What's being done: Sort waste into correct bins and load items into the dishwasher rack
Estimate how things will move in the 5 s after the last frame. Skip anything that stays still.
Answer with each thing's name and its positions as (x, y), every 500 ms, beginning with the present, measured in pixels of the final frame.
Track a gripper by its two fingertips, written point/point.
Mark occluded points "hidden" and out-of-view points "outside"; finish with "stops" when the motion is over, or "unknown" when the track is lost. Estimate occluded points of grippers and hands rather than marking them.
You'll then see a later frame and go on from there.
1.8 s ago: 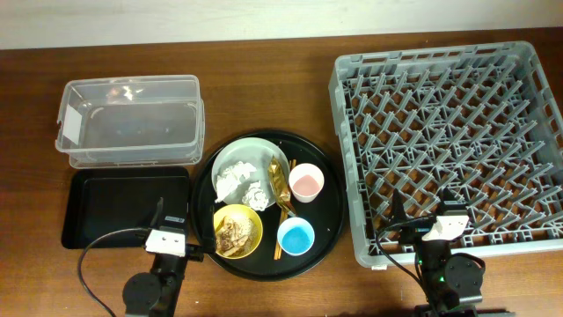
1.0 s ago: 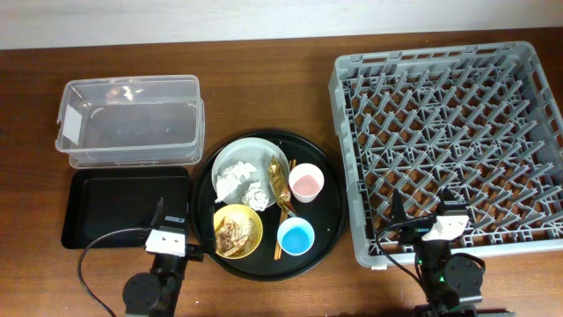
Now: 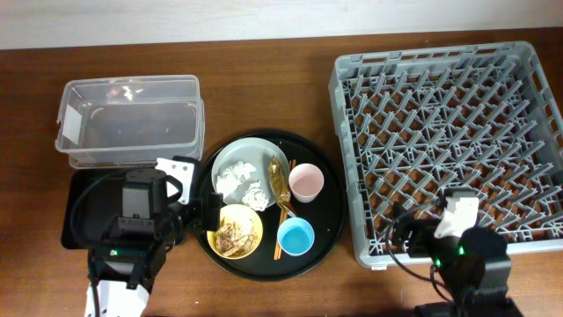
large crumpled white napkin: (233, 180) (233, 180) (233, 180) (192, 155) (150, 129) stops
small crumpled white napkin: (256, 196) (256, 196) (256, 196) (256, 196) (255, 195) (224, 167) (184, 137) (185, 144) stops
robot's left gripper: (178, 191)/(222, 197) (186, 173)/(229, 180) (234, 171)/(239, 173) (146, 99)/(175, 100) (238, 187)/(274, 199) (218, 127)/(218, 127) (177, 126)/(220, 128) (264, 175)/(293, 176) (243, 144)/(243, 144) (128, 105)/(159, 93) (239, 204)/(270, 209)

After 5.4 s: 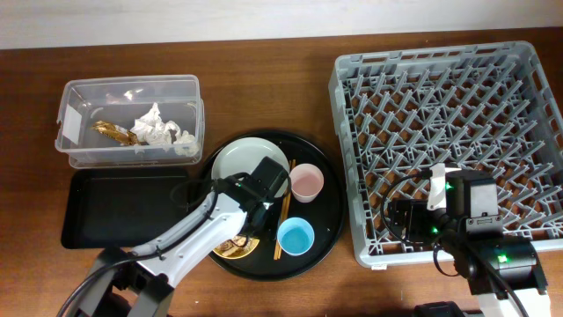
yellow bowl: (235, 231) (235, 227) (197, 208) (168, 190) (152, 175) (150, 173) (184, 168) (219, 164) (238, 162) stops
food scraps: (234, 235) (234, 232) (196, 213) (168, 203) (155, 208) stops
blue cup: (296, 236) (296, 236) (296, 235) (296, 235) (296, 235) (296, 235) (296, 235) (296, 235) (298, 214) (305, 178) (323, 184)
robot's left gripper: (258, 229)/(265, 231) (261, 235)/(267, 237) (249, 221)/(249, 221) (186, 182)/(186, 182) (147, 165)/(147, 165) (142, 162)/(142, 162) (238, 162)/(238, 162) (256, 174)/(274, 180) (278, 236)/(278, 236) (296, 178)/(296, 178) (317, 185)/(317, 185)
robot's right gripper: (390, 208)/(435, 209) (390, 208)/(435, 209) (390, 208)/(435, 209) (390, 208)/(435, 209) (390, 208)/(435, 209) (390, 208)/(435, 209) (390, 208)/(435, 209) (390, 208)/(435, 209) (390, 208)/(435, 210) (329, 197)/(346, 185) (328, 196)/(330, 186)

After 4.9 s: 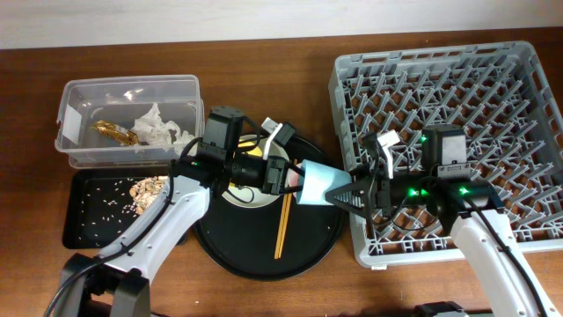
blue cup: (323, 184) (324, 183) (329, 184) (394, 173) (433, 172) (427, 180) stops
pink cup: (305, 181) (305, 181) (305, 181) (305, 181) (305, 184) (304, 190) (310, 172) (323, 165) (326, 172) (324, 178) (424, 139)
robot's left gripper: (317, 184)/(317, 184) (319, 184)/(319, 184) (324, 186)/(327, 187) (216, 178)/(230, 178) (213, 178)/(229, 178) (288, 170)/(307, 178) (301, 152)/(301, 152) (317, 161)/(317, 161) (327, 177)/(327, 177) (327, 174)/(328, 175) (241, 175)/(253, 178)
robot's right gripper: (328, 197)/(331, 185) (329, 195)/(331, 184) (328, 194)/(330, 184) (381, 184)/(405, 182) (423, 171)/(452, 180) (422, 170)/(461, 182) (379, 171)/(403, 171) (330, 189)/(341, 169) (322, 186)/(329, 166) (323, 191)/(331, 177) (409, 144)/(439, 148)

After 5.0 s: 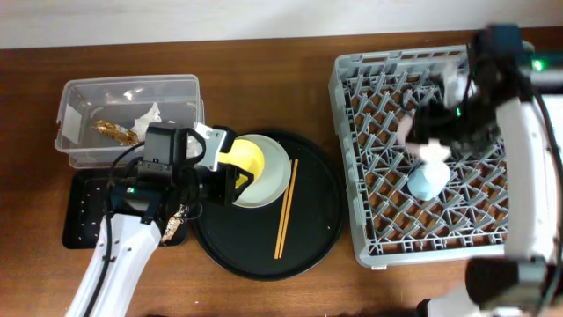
wooden chopstick: (288, 209) (288, 209) (288, 209) (288, 209) (288, 209) (325, 199) (362, 188) (365, 194) (369, 200) stops
wooden chopstick: (283, 210) (283, 210) (283, 210) (283, 210) (283, 210) (284, 210) (284, 210) (284, 210) (284, 210) (307, 209) (346, 205)
robot's left gripper: (241, 175)/(253, 178) (240, 178)/(252, 180) (198, 204)/(218, 203) (180, 211)/(206, 207) stops
robot's right gripper: (409, 144)/(439, 148) (415, 132)/(444, 140) (388, 128)/(433, 130) (293, 214)/(322, 208) (288, 214)/(304, 215) (309, 221)/(310, 221) (365, 191)/(370, 190) (303, 203)/(322, 198) (286, 225)/(301, 224) (296, 230)/(296, 230) (368, 191)/(379, 189)

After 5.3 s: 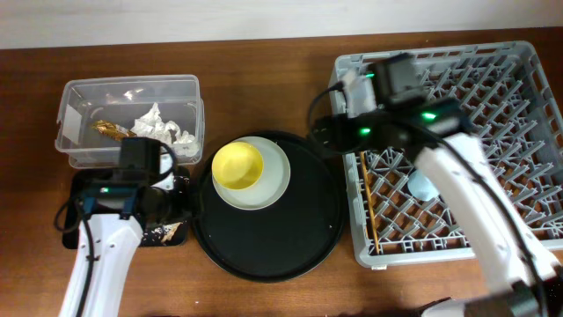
yellow bowl: (238, 166) (255, 167) (273, 168) (263, 173) (252, 177) (253, 183) (300, 166) (325, 179) (296, 198) (272, 208) (272, 206)
grey plate: (251, 173) (251, 173) (251, 173) (251, 173) (251, 173) (251, 180) (306, 159) (332, 169) hidden hidden hidden
robot's left gripper: (167, 214)/(204, 205) (141, 221)/(178, 205) (141, 221)/(178, 205) (141, 221)/(178, 204) (148, 214)/(179, 200) (148, 214)/(179, 200) (151, 210)/(182, 196) stops
robot's right gripper: (309, 141)/(346, 134) (265, 175)/(266, 175) (406, 102)/(406, 102) (322, 141)/(333, 140) (291, 173)/(304, 170) (286, 180)/(289, 180) (351, 151)/(351, 151) (360, 163)/(360, 163) (351, 162)/(351, 162) (389, 136)/(389, 136) (459, 52)/(459, 52)

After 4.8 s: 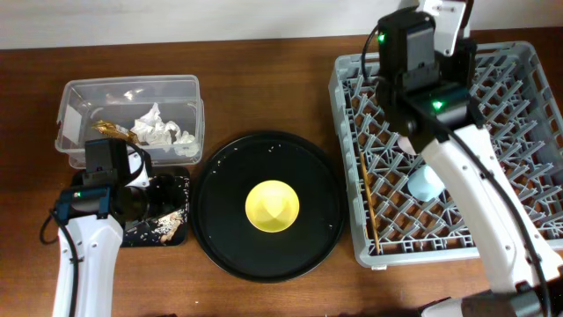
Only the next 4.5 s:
yellow bowl: (272, 206) (272, 206) (272, 206) (304, 176) (389, 142) (399, 146) (388, 161) (377, 176) stops
robot's left gripper: (153, 211)/(184, 196) (153, 209)/(184, 195) (153, 211)/(184, 197) (153, 212)/(184, 198) (153, 212)/(184, 198) (153, 212)/(184, 198) (153, 212)/(184, 198) (154, 214)/(184, 199) (191, 222)/(234, 225) (172, 224)/(220, 235)
robot's right gripper: (463, 47)/(463, 47) (410, 85)/(421, 81) (303, 186)/(335, 177) (314, 207)/(314, 207) (426, 136)/(426, 136) (421, 151)/(421, 151) (419, 141)/(419, 141) (391, 173)/(425, 173) (373, 188)/(418, 183) (405, 228)/(456, 217)

